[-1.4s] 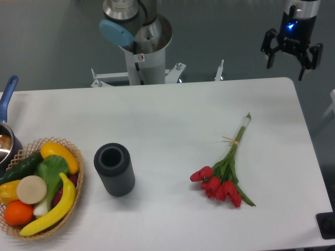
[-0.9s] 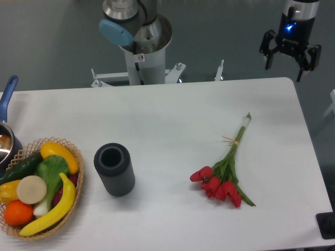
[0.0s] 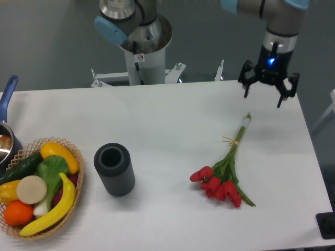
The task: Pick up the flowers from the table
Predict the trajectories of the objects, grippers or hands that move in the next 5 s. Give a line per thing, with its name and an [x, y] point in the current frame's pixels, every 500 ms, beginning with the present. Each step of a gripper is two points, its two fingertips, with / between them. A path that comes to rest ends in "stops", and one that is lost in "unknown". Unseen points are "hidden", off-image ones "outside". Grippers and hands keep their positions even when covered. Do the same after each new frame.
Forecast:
bouquet of red tulips: [226, 169] [226, 169] [226, 169] [226, 169] [226, 169] [226, 169] [226, 169] [226, 169] [227, 169] [235, 173] [253, 171]
gripper: [279, 103]/[248, 95] [262, 129]/[234, 118] [247, 149]/[222, 136] [247, 155]/[223, 142] [245, 161]/[220, 149] [243, 163]/[219, 150] [240, 163]/[217, 151] [237, 163]/[220, 154] [235, 163]/[224, 157] [235, 162]/[227, 158] [258, 168]/[248, 164]

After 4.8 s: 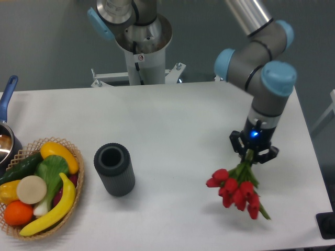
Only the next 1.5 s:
bouquet of red tulips: [243, 176] [274, 161] [298, 138] [308, 125]
gripper: [250, 165]/[241, 161] [277, 157]/[266, 154] [298, 141]/[285, 138] [304, 134]/[291, 130]

